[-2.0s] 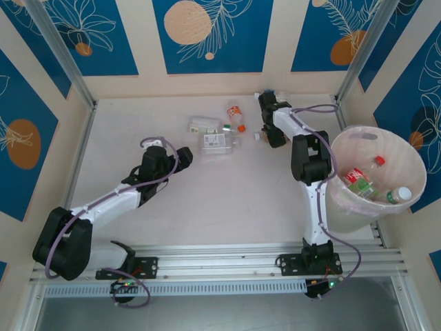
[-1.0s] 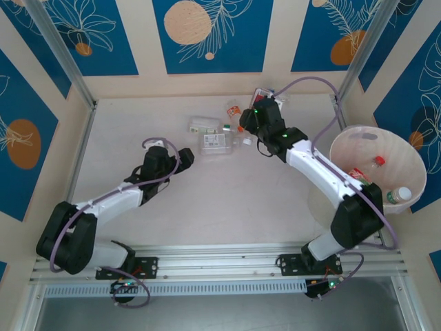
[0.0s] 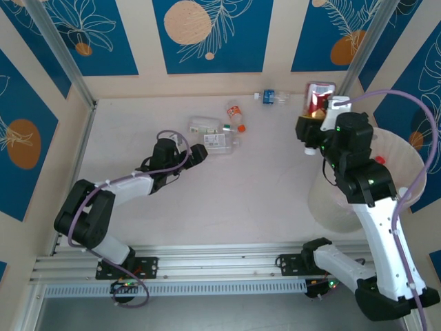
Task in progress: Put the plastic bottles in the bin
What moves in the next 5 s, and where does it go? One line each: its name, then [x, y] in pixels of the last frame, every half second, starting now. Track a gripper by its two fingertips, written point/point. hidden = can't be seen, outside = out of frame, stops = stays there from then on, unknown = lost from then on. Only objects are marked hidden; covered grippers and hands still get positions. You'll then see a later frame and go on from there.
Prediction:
red and gold label bottle: [316, 113] [361, 125] [385, 146] [351, 158] [351, 161] [351, 161] [351, 161] [354, 161] [354, 161] [354, 161] [346, 158]
robot's left gripper: [188, 159]/[205, 150] [201, 151]/[216, 145] [202, 151]/[217, 145] [202, 151]/[218, 145] [203, 151]/[218, 145] [202, 152]/[218, 147] [200, 153]/[216, 147] [200, 152]/[217, 146] [200, 144]/[218, 139] [193, 150]/[213, 145] [203, 142]/[222, 141]
robot's right gripper: [304, 118]/[322, 118] [350, 128]/[366, 136] [373, 140]/[378, 156] [376, 134]/[375, 164] [365, 124]/[370, 153] [354, 127]/[362, 154] [338, 120]/[360, 139] [337, 138]/[359, 157] [335, 125]/[357, 142] [323, 126]/[346, 142] [309, 128]/[331, 141]

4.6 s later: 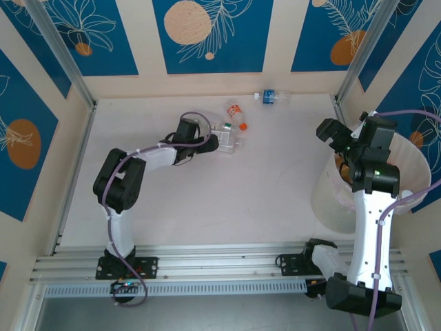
red and gold label bottle: [354, 161] [344, 157] [335, 153] stops
clear square bottle with white label: [222, 141] [225, 143] [228, 146] [230, 147] [232, 144] [232, 147] [231, 160] [230, 168] [229, 170] [229, 168] [235, 152]
white bin with pink liner: [372, 177] [362, 171] [351, 166] stops
robot's left gripper: [194, 145]/[214, 142] [205, 147]/[223, 147] [205, 147]/[225, 151] [207, 142]/[225, 152] [217, 137]/[231, 152] [220, 142]/[233, 156] [217, 158]/[231, 169] [213, 158]/[230, 170] [219, 161]/[233, 178] [217, 164]/[229, 178] [222, 153]/[235, 166]
robot's right gripper: [326, 126]/[349, 143] [300, 129]/[323, 139] [300, 125]/[323, 135] [308, 123]/[333, 133] [308, 124]/[333, 134] [307, 124]/[332, 134] [300, 124]/[324, 132] [297, 121]/[321, 130] [298, 122]/[322, 130] [299, 122]/[323, 131] [289, 120]/[311, 127]

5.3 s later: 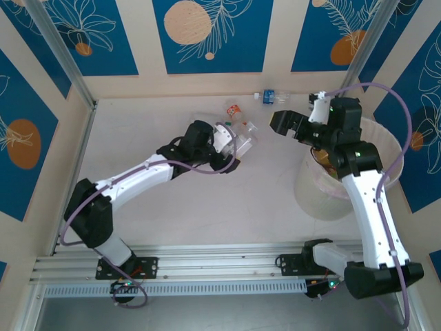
clear square bottle with white label: [239, 143] [243, 140] [261, 132] [330, 126] [364, 130] [368, 140] [367, 152] [366, 155] stops
robot's left gripper: [225, 145]/[238, 160] [233, 140]/[245, 157] [233, 135]/[249, 156] [221, 137]/[240, 154] [218, 137]/[238, 154] [212, 136]/[233, 150] [207, 134]/[229, 146] [206, 135]/[228, 146] [205, 134]/[227, 145] [204, 136]/[226, 146] [196, 126]/[220, 128]
robot's right gripper: [272, 118]/[293, 125] [245, 126]/[265, 131] [252, 127]/[262, 129] [339, 117]/[354, 123] [370, 125]/[383, 137] [360, 124]/[378, 132] [369, 137]/[389, 139] [339, 124]/[375, 132] [341, 131]/[368, 147] [333, 122]/[357, 135] [296, 123]/[318, 124]

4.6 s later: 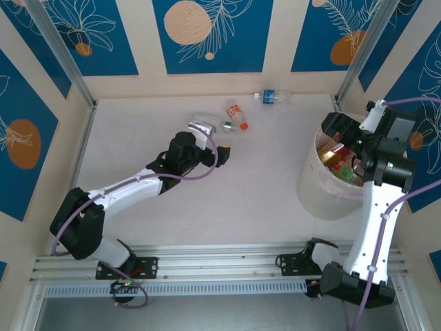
clear bottle with green neck band: [211, 123] [211, 123] [211, 124] [210, 125] [205, 126] [204, 122] [215, 112] [226, 103] [230, 100] [241, 108] [308, 109]
robot's left gripper: [204, 137]/[227, 146] [191, 125]/[214, 123] [190, 124]/[206, 108] [191, 131]/[202, 114] [191, 126]/[197, 118] [190, 103]/[193, 101] [206, 92]/[210, 90] [220, 74]/[223, 74] [228, 84]/[232, 83] [222, 86]/[239, 83] [199, 95]/[219, 98]
robot's right gripper: [330, 120]/[353, 132] [287, 126]/[308, 125] [275, 129]/[298, 127] [283, 139]/[308, 137] [282, 138]/[307, 136] [277, 128]/[301, 128] [258, 128]/[279, 130] [223, 107]/[238, 106] [217, 103]/[231, 102] [226, 109]/[236, 106] [290, 110]/[306, 107]

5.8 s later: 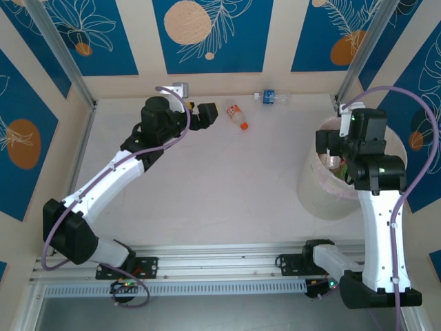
small orange-capped bottle: [236, 114] [236, 114] [236, 114] [236, 114] [238, 113] [241, 113] [244, 112] [271, 111] [278, 117] hidden [277, 119]
robot's left gripper: [194, 104]/[215, 105] [193, 109]/[213, 108] [200, 124]/[219, 119] [217, 127]/[237, 121] [229, 120]/[250, 114] [225, 126]/[244, 124] [227, 124]/[233, 124] [233, 125]/[233, 125] [228, 113]/[234, 114] [177, 78]/[192, 77] [151, 82]/[174, 78]
robot's right gripper: [326, 135]/[362, 132] [315, 121]/[344, 128] [307, 121]/[333, 129] [273, 121]/[296, 120] [267, 123]/[291, 122] [264, 127]/[289, 126] [263, 128]/[287, 127] [263, 127]/[289, 126] [240, 122]/[264, 124] [239, 96]/[261, 101] [261, 109]/[283, 109]

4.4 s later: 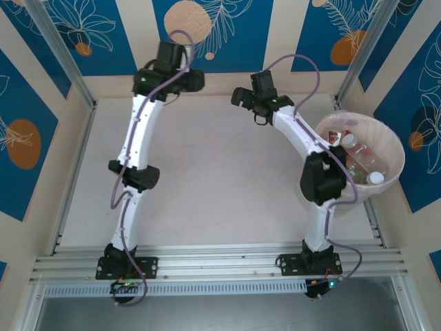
red and gold label bottle: [334, 146] [339, 145] [343, 145] [345, 144] [347, 144] hidden hidden hidden [348, 143] stops
clear square bottle with white label: [364, 154] [367, 154] [370, 154] [372, 154] [374, 153] hidden hidden hidden [375, 153] stops
clear bottle with green neck band: [330, 148] [334, 148] [336, 147] [339, 146] stops
small orange-capped bottle: hidden [277, 119] [271, 113] [261, 104] [251, 95] [332, 103] [343, 138] [346, 157] [351, 164] stops
white bin with pink liner: [350, 163] [355, 162] [358, 161] [360, 161] stops
robot's left gripper: [189, 81]/[201, 80] [155, 83]/[178, 79] [147, 88]/[169, 80] [144, 117]/[164, 107] [144, 122]/[163, 112] [148, 124]/[166, 114] [151, 128]/[169, 118] [152, 131]/[169, 121] [151, 136]/[169, 125] [157, 134]/[174, 125] [159, 136]/[176, 127]
robot's right gripper: [237, 97]/[260, 104] [257, 107]/[279, 107] [270, 117]/[291, 116] [268, 123]/[282, 121] [250, 114]/[261, 110] [315, 111]/[333, 109] [342, 148]/[366, 142] [327, 133]/[362, 130] [246, 105]/[270, 103] [230, 86]/[252, 86] [252, 85]/[272, 85]

